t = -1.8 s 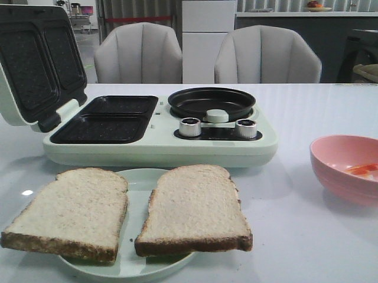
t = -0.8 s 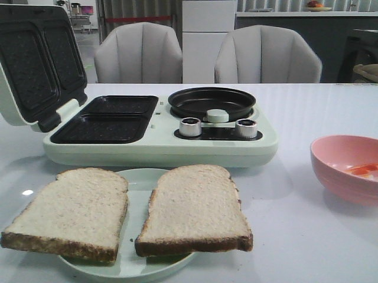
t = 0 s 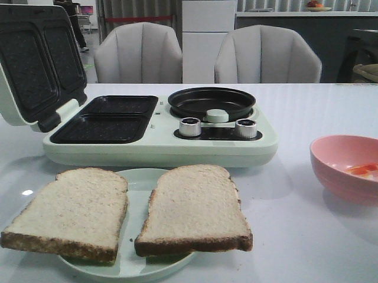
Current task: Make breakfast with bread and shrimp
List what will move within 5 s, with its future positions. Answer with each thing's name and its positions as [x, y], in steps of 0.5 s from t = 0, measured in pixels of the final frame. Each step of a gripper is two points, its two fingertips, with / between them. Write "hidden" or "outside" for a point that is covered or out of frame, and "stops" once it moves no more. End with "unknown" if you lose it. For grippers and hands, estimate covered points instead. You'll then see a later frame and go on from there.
bread slice: [71, 213] [71, 213] [71, 213] [71, 213] [71, 213] [76, 209] [87, 185] [103, 125] [118, 65] [130, 63] [130, 83]
robot's left gripper: outside outside outside outside outside [40, 194]/[32, 250] [38, 213]/[36, 231] [32, 85]/[34, 102] outside [96, 27]/[99, 37] [105, 52]/[108, 64]

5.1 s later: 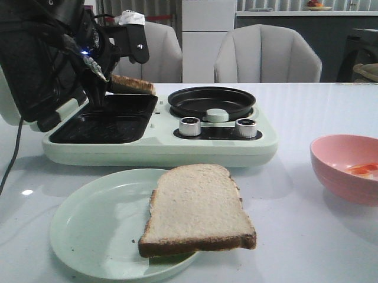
bread slice: [129, 86] [131, 90] [130, 96] stops
bread slice: [197, 210] [197, 210] [197, 210] [197, 210] [197, 210] [197, 210] [197, 210] [197, 210] [197, 210] [187, 185] [142, 66]
robot's left gripper: [105, 48]/[110, 66] [102, 43]/[113, 69] [66, 4]/[91, 28] outside outside stops
robot's right gripper: outside outside outside outside outside outside [265, 165]/[319, 190] [214, 208]/[264, 225] [209, 226]/[244, 238] [212, 189]/[232, 196] [151, 43]/[170, 58]

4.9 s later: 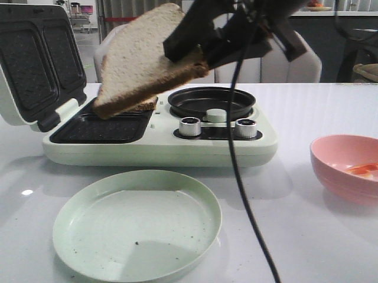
bread slice: [147, 62] [118, 87] [96, 111] [96, 116] stops
mint green sandwich maker lid: [37, 65] [37, 65] [37, 65] [37, 65] [37, 65] [37, 65] [37, 65] [37, 65] [37, 65] [60, 70] [92, 85]
robot's right gripper: [167, 49]/[186, 65] [110, 67]/[124, 79] [108, 91]/[135, 111] [137, 27]/[170, 41] [300, 36]/[341, 37] outside outside stops

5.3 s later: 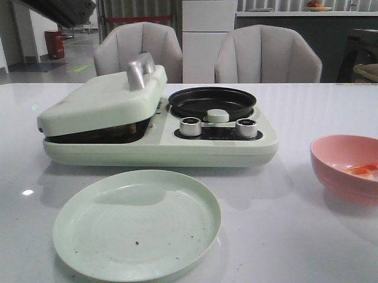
pink bowl: [353, 169] [353, 169] [353, 169] [353, 169] [353, 169] [353, 169] [346, 163] [337, 97] [292, 33] [225, 23] [227, 14]
orange shrimp: [360, 172] [360, 172] [360, 172] [360, 172] [360, 172] [360, 172] [348, 169] [334, 112] [292, 58] [222, 51] [209, 79]
orange shrimp: [370, 169] [370, 169] [370, 169] [370, 169] [370, 169] [370, 169] [361, 167] [348, 100] [300, 50] [228, 45] [229, 35]

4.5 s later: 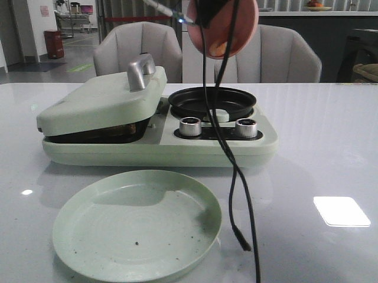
pink bowl: [223, 22] [227, 14] [231, 5] [226, 43] [235, 9] [227, 19] [261, 11] [355, 96] [359, 164] [357, 169] [357, 169]
orange shrimp: [219, 51] [209, 80] [198, 109] [198, 110] [198, 110] [193, 110] stops
orange shrimp: [225, 45] [229, 35] [233, 25] [228, 75] [233, 34] [209, 106] stops
robot's right gripper: outside outside outside [234, 7]/outside outside outside outside outside outside outside outside

